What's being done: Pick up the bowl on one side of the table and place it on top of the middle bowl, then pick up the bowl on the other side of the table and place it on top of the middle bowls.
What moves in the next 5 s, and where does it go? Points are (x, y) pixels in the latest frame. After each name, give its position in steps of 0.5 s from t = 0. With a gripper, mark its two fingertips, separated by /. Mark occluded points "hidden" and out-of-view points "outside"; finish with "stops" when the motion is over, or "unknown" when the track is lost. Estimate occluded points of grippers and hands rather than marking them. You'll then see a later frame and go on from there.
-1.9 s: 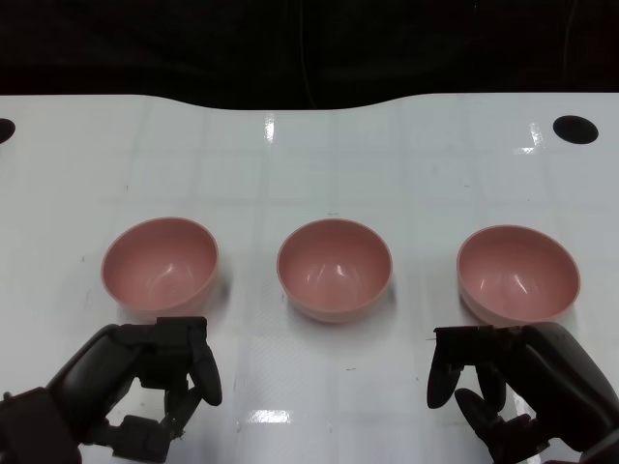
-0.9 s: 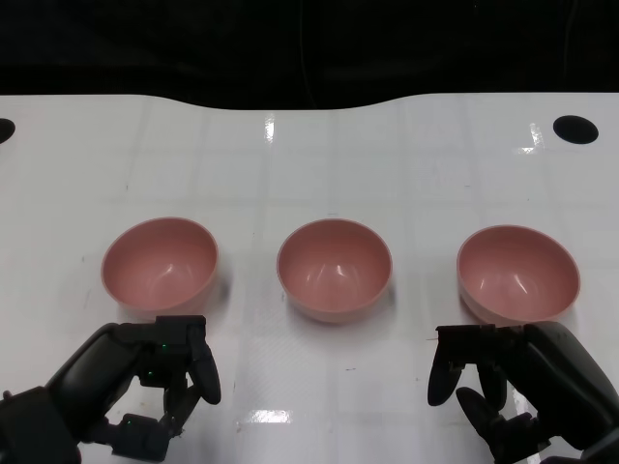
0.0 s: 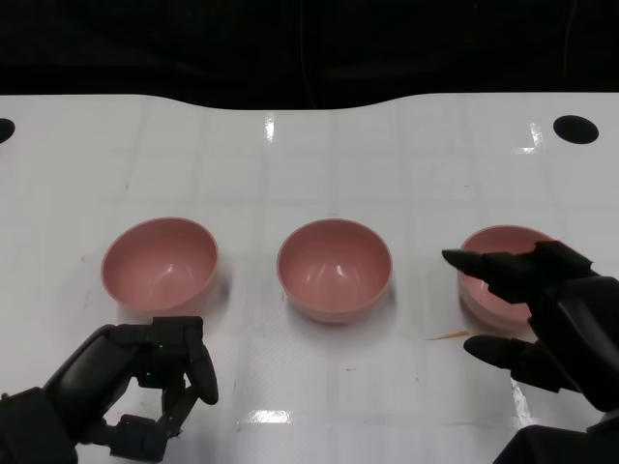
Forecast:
pink bowl: (517, 278) (517, 278) (517, 278) (517, 278) (516, 277) (518, 271) (503, 230) (439, 210) (359, 212) (341, 230) (335, 255)
left gripper: (196, 387)/(213, 403) (201, 389)/(218, 406) (205, 388)/(221, 406) (208, 388)/(224, 406) stops
right gripper: (464, 344)/(442, 253) (493, 352)/(477, 231) (501, 355)/(479, 246) (509, 359)/(482, 262) (501, 347)/(481, 285) (498, 328)/(496, 292) (483, 289)/(491, 253) (430, 273)/(438, 232) (360, 277)/(363, 239) (344, 295)/(343, 258) (345, 313)/(330, 274)

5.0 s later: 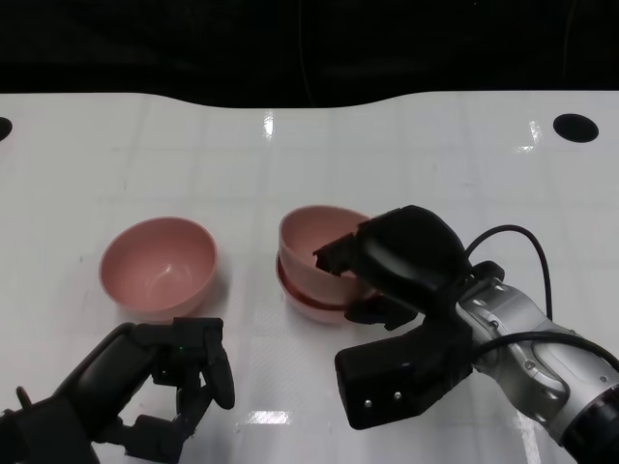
left gripper: (212, 387)/(228, 407) (216, 387)/(233, 408) (219, 389)/(236, 412) (216, 388)/(233, 410) (213, 387)/(230, 408) (203, 390)/(221, 411) (208, 381)/(222, 385) (189, 351)/(215, 290) (167, 328)/(199, 229) (163, 325)/(194, 230) (169, 336)/(198, 254)
right gripper: (345, 313)/(330, 274) (344, 325)/(316, 288) (343, 334)/(308, 276) (357, 337)/(322, 253) (370, 341)/(337, 231) (417, 373)/(382, 315) (465, 366)/(433, 378) (476, 358)/(453, 382) (479, 357)/(460, 386) stops

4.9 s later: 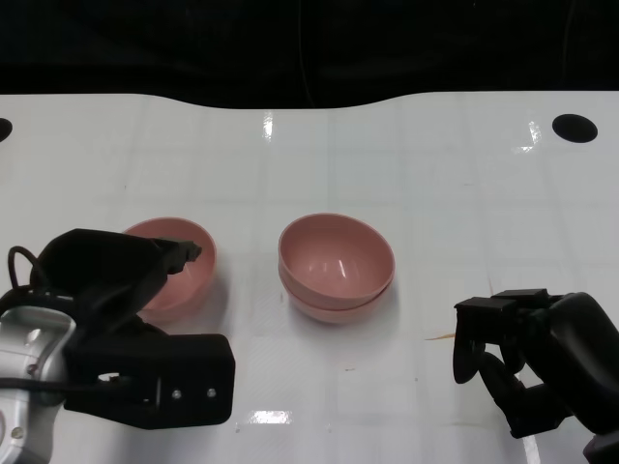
pink bowl: (160, 269) (160, 269) (154, 273) (143, 252) (153, 221) (223, 183) (293, 176) (320, 201) (331, 228) (343, 255) (339, 244)
left gripper: (170, 336)/(201, 250) (163, 335)/(187, 270) (164, 335)/(178, 292) (164, 310)/(169, 270) (172, 285)/(173, 241) (229, 255)/(227, 206) (285, 247)/(286, 194) (302, 261)/(314, 214) (303, 273)/(330, 238) (305, 286)/(346, 261) (302, 305)/(354, 263)
right gripper: (480, 354)/(459, 382) (478, 357)/(458, 386) (476, 359)/(457, 388) (475, 360)/(456, 389) (474, 362)/(456, 390) (473, 365)/(454, 393) (471, 369)/(452, 397) (469, 371)/(451, 400) stops

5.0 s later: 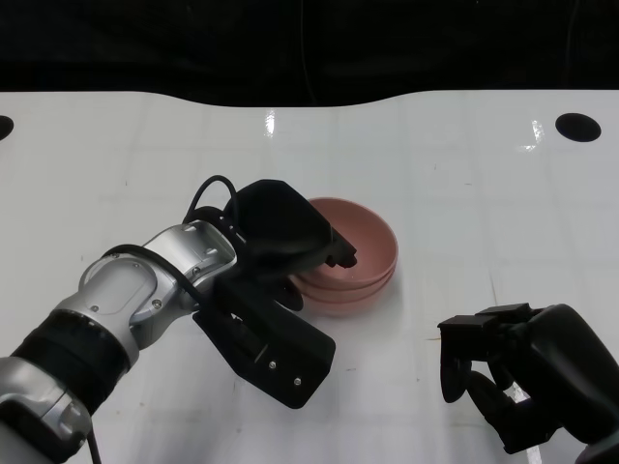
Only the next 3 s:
left gripper: (302, 305)/(354, 263) (318, 300)/(373, 222) (308, 287)/(360, 187) (266, 290)/(304, 209) (228, 330)/(249, 299) (196, 356)/(216, 361) (179, 366)/(196, 376)

